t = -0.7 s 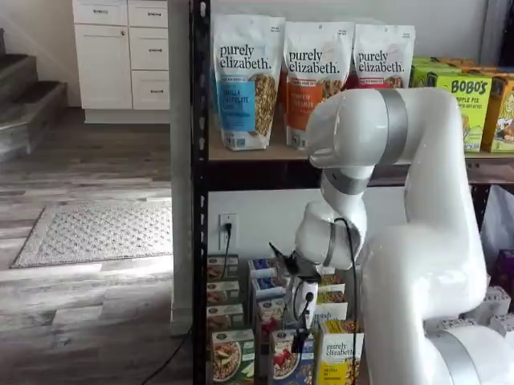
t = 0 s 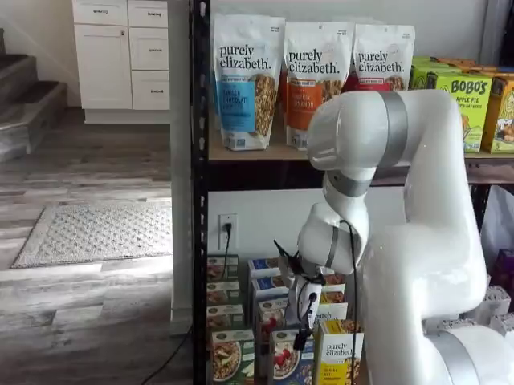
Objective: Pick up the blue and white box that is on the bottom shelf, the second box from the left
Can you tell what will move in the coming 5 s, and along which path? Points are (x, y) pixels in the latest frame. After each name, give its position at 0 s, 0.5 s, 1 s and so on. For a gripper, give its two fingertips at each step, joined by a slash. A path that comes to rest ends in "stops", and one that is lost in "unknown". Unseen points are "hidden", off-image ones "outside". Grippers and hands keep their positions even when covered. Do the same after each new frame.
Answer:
robot gripper: (297, 350)/(304, 338) (295, 351)/(302, 339) (294, 351)/(300, 340) (293, 353)/(299, 341) (294, 357)/(299, 344) (295, 360)/(300, 346) (296, 363)/(300, 348) (296, 363)/(300, 349) stops

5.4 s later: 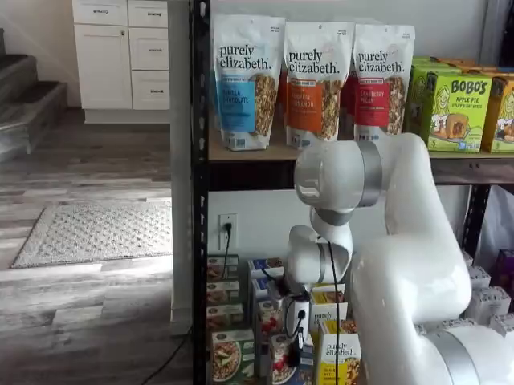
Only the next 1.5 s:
blue and white oatmeal box: (291, 365) (292, 370) (293, 375) (294, 379)
robot gripper: (293, 367)/(298, 353) (294, 373)/(299, 359) (294, 379)/(300, 365) (295, 383)/(300, 369)

